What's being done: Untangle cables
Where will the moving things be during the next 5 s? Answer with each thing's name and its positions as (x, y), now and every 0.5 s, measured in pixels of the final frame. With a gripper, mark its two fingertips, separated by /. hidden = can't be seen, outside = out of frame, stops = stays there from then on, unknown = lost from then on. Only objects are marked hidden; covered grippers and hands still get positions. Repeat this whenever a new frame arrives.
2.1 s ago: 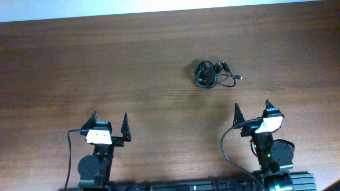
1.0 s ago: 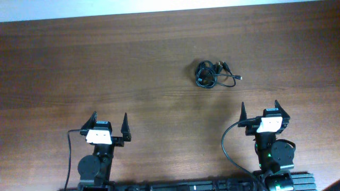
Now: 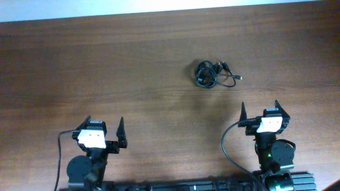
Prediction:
robot's left gripper: (92, 116)/(122, 117) (97, 105)/(127, 108) (115, 91)/(143, 99) (127, 85)/(154, 94) (142, 72)/(165, 82) (143, 77)/(166, 87) (139, 77)/(164, 88) stops
robot's right gripper: (244, 103)/(274, 101) (244, 103)/(274, 101) (244, 103)/(274, 101) (244, 103)/(274, 101) (244, 103)/(274, 101) (244, 103)/(274, 101) (244, 103)/(274, 101) (243, 92)/(273, 88) (219, 89)/(243, 84) (211, 95)/(232, 91) (208, 82)/(228, 81)

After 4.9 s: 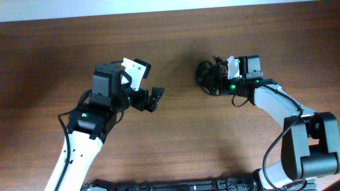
tangled black cables: (214, 75) (213, 73) (210, 72) (208, 72) (202, 74) (200, 75) (196, 73) (192, 73) (191, 73) (186, 75) (187, 75)
robot's left gripper: (139, 79)/(163, 90) (139, 81)/(163, 92) (139, 81)/(163, 92) (139, 80)/(163, 91) (139, 82)/(163, 93) (171, 80)/(186, 108) (189, 78)/(193, 108) (185, 67)/(190, 96) (187, 73)/(188, 102) (178, 77)/(178, 81) (182, 78)/(183, 79)
robot's right gripper: (207, 85)/(227, 84) (212, 76)/(233, 71) (213, 73)/(221, 71) (211, 74)/(212, 74) (201, 78)/(201, 78) (203, 78)/(203, 78) (200, 77)/(200, 77) (195, 78)/(195, 78) (193, 78)/(193, 78) (189, 79)/(189, 79) (190, 79)/(189, 79)

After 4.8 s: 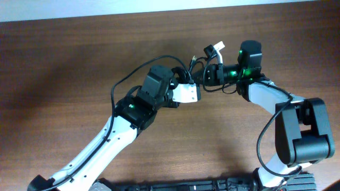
tangled black cables: (186, 75) (187, 74) (190, 74) (197, 77) (202, 80) (202, 87) (202, 91) (189, 86) (182, 85) (192, 91) (186, 79)
robot's left gripper: (181, 80)/(181, 81) (166, 68)/(167, 69) (184, 77)/(184, 78) (192, 79)/(192, 80) (199, 83)/(199, 84) (198, 92)/(199, 93) (202, 97)/(202, 98) (177, 83)/(178, 84) (180, 86)/(180, 87) (190, 90)/(191, 91) (172, 80)/(173, 81)
robot's right gripper: (190, 78)/(189, 79) (193, 76)/(192, 77) (213, 51)/(216, 55) (230, 69)/(253, 66) (212, 88)/(231, 74) (210, 94)/(226, 76) (208, 93)/(210, 88) (208, 92)/(208, 92) (203, 100)/(209, 84) (203, 91)/(204, 91) (207, 87)/(207, 86)

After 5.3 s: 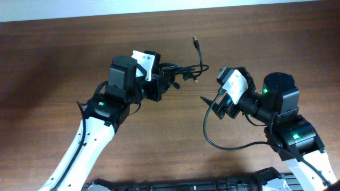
tangled black cables: (182, 70) (203, 81) (215, 84) (224, 91) (221, 83) (202, 81) (216, 89) (215, 92) (188, 81) (207, 94) (212, 108)
robot's left gripper: (167, 78)/(168, 78) (190, 88)/(191, 89) (209, 106)/(210, 106) (216, 116)/(217, 117) (188, 91)/(189, 91) (185, 87)/(186, 87) (200, 102)/(200, 103) (190, 101)/(191, 102) (171, 88)/(172, 89) (191, 91)/(191, 92) (206, 104)/(206, 106)
robot's right gripper: (203, 96)/(220, 72) (208, 86)/(231, 62) (221, 67)/(252, 52) (236, 63)/(268, 56) (257, 68)/(290, 68) (226, 80)/(250, 62) (229, 63)/(256, 48) (250, 67)/(279, 67) (251, 70)/(277, 68) (227, 86)/(239, 70) (222, 101)/(226, 77)

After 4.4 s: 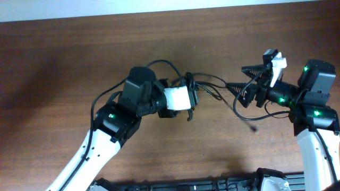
tangled black cables: (207, 92) (211, 106) (216, 120) (217, 126) (217, 125) (217, 124) (219, 120) (220, 119) (219, 116) (217, 105) (217, 104)
robot's left gripper: (189, 90)/(189, 92) (204, 100)/(204, 101) (207, 117)/(207, 118) (209, 119)/(209, 120) (208, 110)/(208, 111) (207, 113)/(207, 114) (210, 102)/(201, 134) (173, 70)/(183, 103) (180, 85)/(189, 118) (195, 87)/(208, 114) (201, 81)/(218, 93)
robot's right gripper: (228, 84)/(242, 69) (225, 97)/(230, 75) (213, 110)/(212, 85) (214, 112)/(211, 88) (214, 116)/(211, 88) (206, 111)/(204, 103) (206, 101)/(206, 100) (213, 96)/(213, 96) (214, 91)/(214, 91) (219, 78)/(219, 78) (219, 77)/(219, 77)

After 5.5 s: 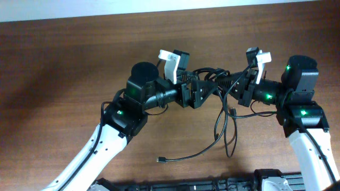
tangled black cables: (217, 104) (218, 103) (218, 101) (214, 100) (209, 99) (206, 98) (208, 98) (208, 99) (208, 99) (206, 101) (203, 103)
robot's left gripper: (198, 75)/(217, 85) (209, 78)/(215, 81) (210, 79)/(211, 79) (196, 75)/(196, 75) (203, 75)/(204, 75) (170, 74)/(171, 74) (196, 76)/(197, 76) (189, 77)/(189, 77) (190, 75)/(190, 75) (199, 84)/(199, 84) (189, 81)/(189, 81)
robot's right gripper: (217, 79)/(217, 79) (216, 81)/(216, 81) (215, 83)/(219, 77) (219, 80)/(222, 77) (218, 81)/(218, 81) (216, 83)/(219, 79) (216, 84)/(223, 78) (219, 82)/(219, 82) (215, 84)/(226, 77) (225, 78)/(241, 78) (223, 88)/(240, 81)

